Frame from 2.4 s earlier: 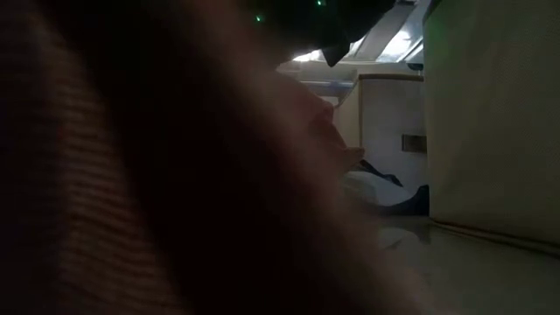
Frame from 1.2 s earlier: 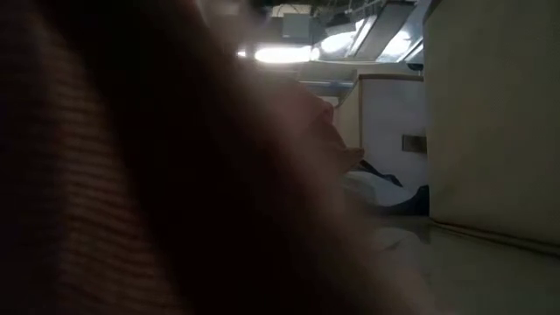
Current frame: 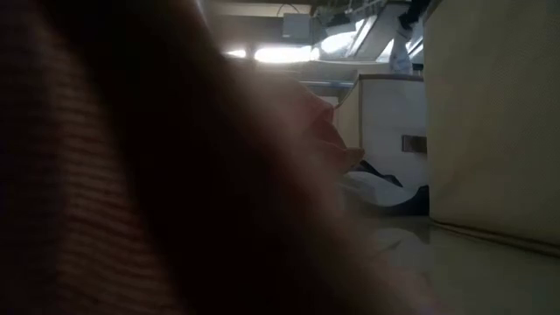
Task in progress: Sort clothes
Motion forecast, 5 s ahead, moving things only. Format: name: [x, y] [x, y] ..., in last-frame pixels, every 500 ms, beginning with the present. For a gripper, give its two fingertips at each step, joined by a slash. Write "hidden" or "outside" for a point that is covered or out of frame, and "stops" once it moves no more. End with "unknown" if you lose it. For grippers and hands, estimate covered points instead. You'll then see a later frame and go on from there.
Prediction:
right gripper: [401, 26]/[406, 30] [401, 74]/[418, 81] [409, 86]/[433, 83] [360, 56]/[376, 62] [311, 27]/[319, 40] [256, 35]/[268, 46] [201, 57]/[223, 61] [211, 71]/[236, 75] [227, 87]/[249, 90] [238, 94]/[254, 95] [222, 64]/[236, 65]

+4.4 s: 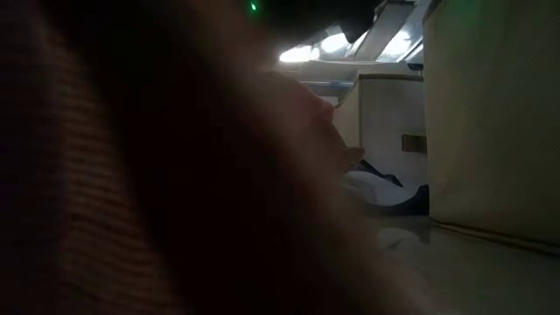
white cloth: hidden hidden hidden [264, 37] [307, 42] [348, 46] [368, 48] hidden hidden hidden hidden
right gripper: [241, 101]/[258, 101] [225, 70]/[239, 71] [210, 39]/[220, 42] outside outside outside [380, 18]/[386, 21] [399, 60]/[413, 60] [413, 92]/[439, 90] outside outside

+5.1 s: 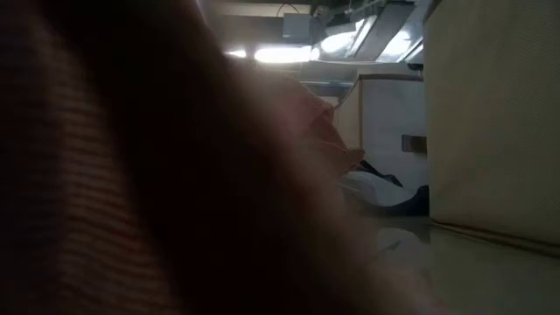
black sock: hidden hidden hidden hidden hidden hidden hidden hidden hidden [285, 10] [378, 37]
right gripper: outside outside [184, 39]/[210, 44] [184, 48]/[210, 53] [208, 83]/[232, 84] [214, 89]/[232, 89] [214, 88]/[227, 88] outside outside outside [389, 13]/[397, 18]

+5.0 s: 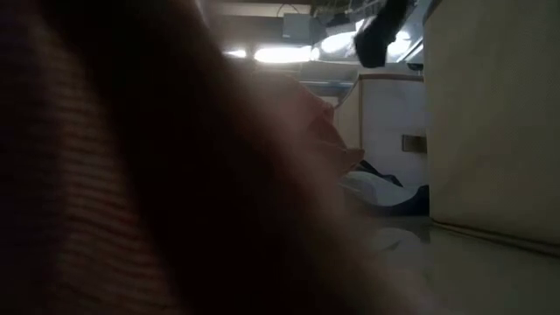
right gripper: [389, 13]/[397, 18] [405, 67]/[421, 69] [411, 93]/[435, 92] [385, 82]/[406, 81] [358, 67]/[374, 67] outside [193, 53]/[219, 57] [186, 49]/[212, 54] [211, 69]/[243, 68] [236, 86]/[265, 83] outside

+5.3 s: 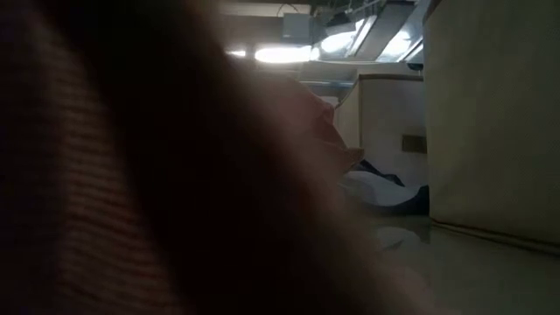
large dark garment: hidden hidden hidden hidden [238, 39] [225, 39] hidden hidden hidden hidden hidden

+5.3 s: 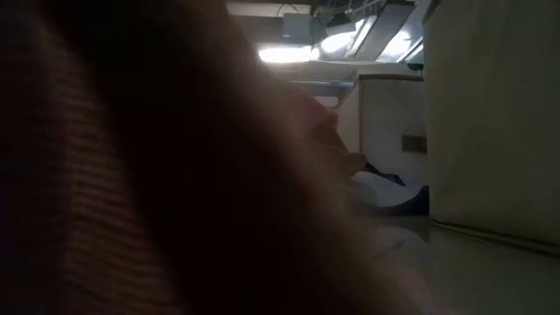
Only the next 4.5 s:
large dark garment: [219, 48] [238, 41] [262, 36] [303, 44] [330, 59] [336, 85] [341, 112] stops
right gripper: outside outside outside outside outside outside [401, 89]/[418, 89] [388, 73]/[402, 76] [358, 75]/[375, 82] [317, 90]/[341, 100]

